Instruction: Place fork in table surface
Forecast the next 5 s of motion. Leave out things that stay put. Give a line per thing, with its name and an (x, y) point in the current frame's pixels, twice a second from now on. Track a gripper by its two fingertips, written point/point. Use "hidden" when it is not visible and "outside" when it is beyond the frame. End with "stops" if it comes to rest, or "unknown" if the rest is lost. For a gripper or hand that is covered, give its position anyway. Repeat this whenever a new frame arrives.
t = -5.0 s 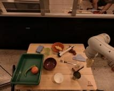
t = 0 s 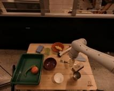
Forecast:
robot's right gripper: (70, 66)/(68, 55) (70, 66)/(68, 56) (70, 67)/(68, 57) (70, 68)/(68, 58) (70, 69)/(68, 59) (70, 70)/(68, 59) (70, 70)/(68, 60) (70, 70)/(67, 60) (70, 70)/(67, 60) (70, 70)/(68, 59) (70, 69)/(68, 59)

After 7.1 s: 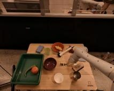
silver metal fork: (68, 64) (68, 64) (68, 63) (68, 62) (68, 62) (68, 61) (68, 61) (69, 62) (69, 63) (69, 64) (69, 64)
robot's right gripper: (68, 64)/(68, 63) (68, 64)/(68, 63) (69, 62)/(69, 61) (69, 60)/(69, 59) (69, 58)/(69, 57) (69, 59)/(68, 58) (69, 60)/(68, 60) (69, 62)/(68, 61) (69, 63)/(69, 62) (69, 63)/(69, 63) (70, 64)/(69, 63)

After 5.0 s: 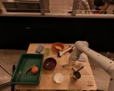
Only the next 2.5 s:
silver metal fork: (69, 64) (70, 65) (68, 65) (67, 66) (67, 66) (67, 67)
robot's right gripper: (70, 64)/(69, 63) (70, 64)/(70, 63) (68, 64)/(68, 64) (67, 65)/(66, 65) (68, 68)/(65, 65) (70, 71)/(63, 62)

